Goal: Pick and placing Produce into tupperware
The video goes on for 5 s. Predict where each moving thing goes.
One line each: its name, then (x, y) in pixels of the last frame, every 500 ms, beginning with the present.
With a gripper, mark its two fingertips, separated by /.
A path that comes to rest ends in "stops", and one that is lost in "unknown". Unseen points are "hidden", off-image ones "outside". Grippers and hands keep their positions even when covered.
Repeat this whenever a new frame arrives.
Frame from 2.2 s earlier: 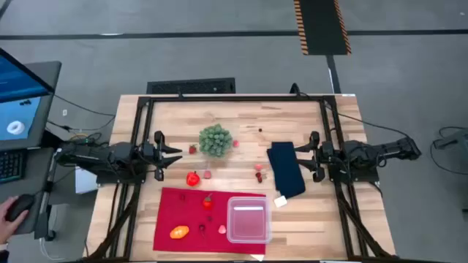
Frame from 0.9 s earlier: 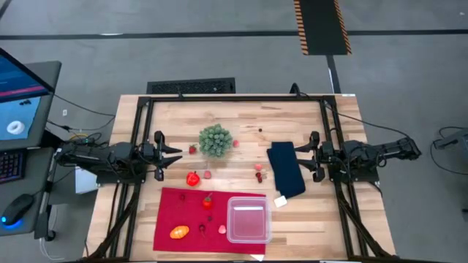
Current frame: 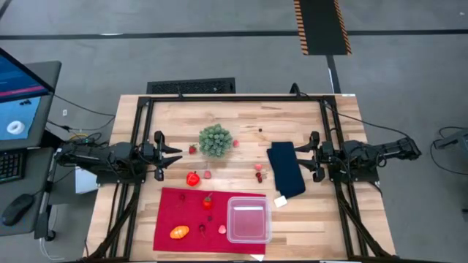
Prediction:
robot's left gripper: (182, 151)/(182, 156) (182, 151)/(182, 156) (177, 141)/(177, 146) (178, 140)/(178, 144) (177, 135)/(178, 138) stops
robot's right gripper: (294, 160)/(293, 150) (297, 154)/(295, 145) (298, 151)/(297, 142) (294, 145)/(295, 136) (281, 133)/(285, 125) (269, 122)/(277, 118) (263, 121)/(270, 116) (260, 127)/(267, 123) (256, 131)/(264, 126) stops

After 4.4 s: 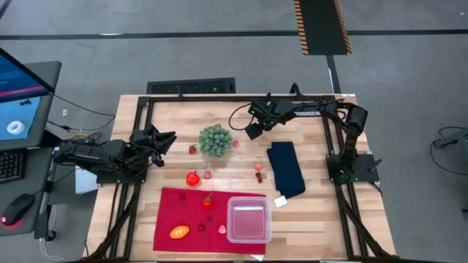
robot's right gripper: (255, 131)/(262, 127) (256, 133)/(263, 129) (256, 133)/(262, 130) (258, 132)/(261, 130) (258, 131)/(261, 129) (258, 134)/(261, 132) (255, 129)/(257, 127) (248, 140)/(250, 138) (246, 173)/(247, 169) (249, 210)/(249, 206) (251, 222)/(251, 218)

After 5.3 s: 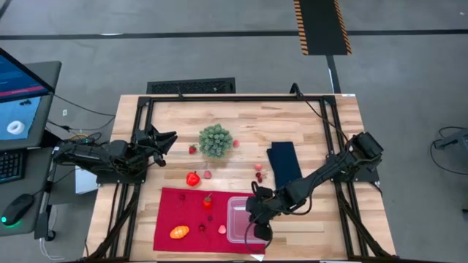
robot's left gripper: (176, 133)/(178, 136) (176, 133)/(178, 136) (177, 133)/(178, 136) (180, 138)/(181, 142) (184, 147)/(185, 152) (189, 158)/(190, 164) (179, 174)/(179, 182) (174, 187)/(176, 195) (178, 202)/(180, 209) stops
robot's right gripper: (250, 221)/(250, 216) (249, 219)/(250, 210) (250, 202)/(250, 196) (240, 186)/(240, 180) (237, 186)/(237, 180) (243, 175)/(243, 169) (270, 173)/(268, 166) stops

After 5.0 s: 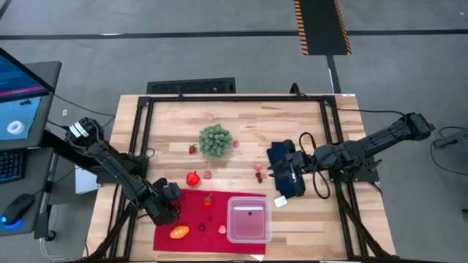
dark red cherry: (182, 197) (182, 197) (182, 197) (184, 199) (186, 202) (187, 203) (185, 200) (184, 201) (184, 205) stops

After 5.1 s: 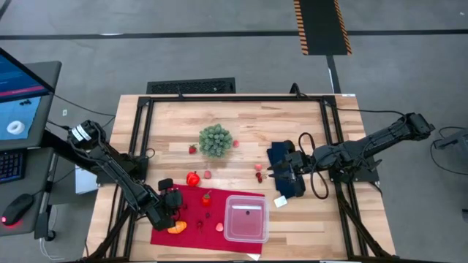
dark red cherry: (184, 206) (185, 206) (185, 205) (186, 200) (186, 198) stops
robot's right gripper: (269, 175)/(268, 169) (269, 176)/(268, 169) (269, 175)/(268, 169) (267, 176)/(266, 170) (262, 169)/(262, 162) (263, 172)/(263, 166) stops

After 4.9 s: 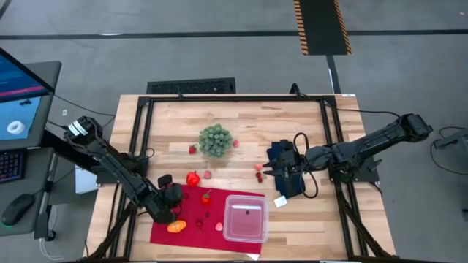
robot's left gripper: (182, 200)/(182, 202) (184, 194)/(185, 197) (184, 191)/(186, 199) (184, 191)/(186, 198) (184, 192)/(186, 198) (185, 193)/(186, 194) (195, 201)/(195, 204) (216, 199)/(216, 202) (232, 211)/(231, 213) (240, 209)/(239, 215) (239, 206)/(238, 217)

